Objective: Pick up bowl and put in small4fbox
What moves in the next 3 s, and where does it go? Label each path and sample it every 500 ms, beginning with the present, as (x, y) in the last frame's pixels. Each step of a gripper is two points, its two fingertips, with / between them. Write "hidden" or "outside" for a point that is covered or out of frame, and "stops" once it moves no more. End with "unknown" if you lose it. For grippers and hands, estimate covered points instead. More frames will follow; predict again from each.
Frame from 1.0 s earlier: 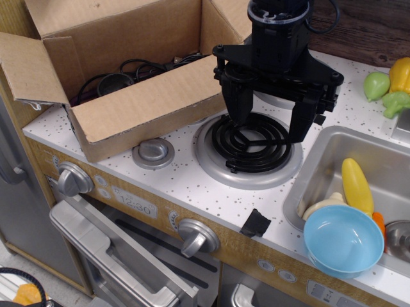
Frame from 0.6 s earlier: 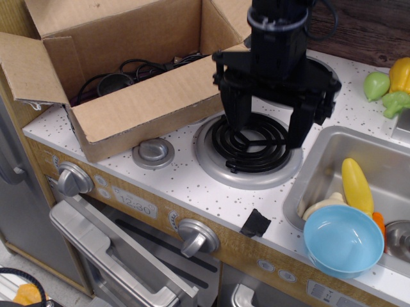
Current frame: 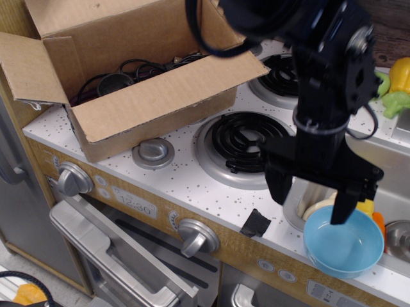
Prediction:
light blue bowl: (343, 241) (345, 243) (348, 245) (338, 216) (281, 120) (220, 39) (154, 0)
black robot gripper: (279, 204)/(337, 224) (293, 223)/(337, 237) (304, 235)/(327, 244) (290, 211)/(305, 215) (237, 111)/(249, 115) outside outside

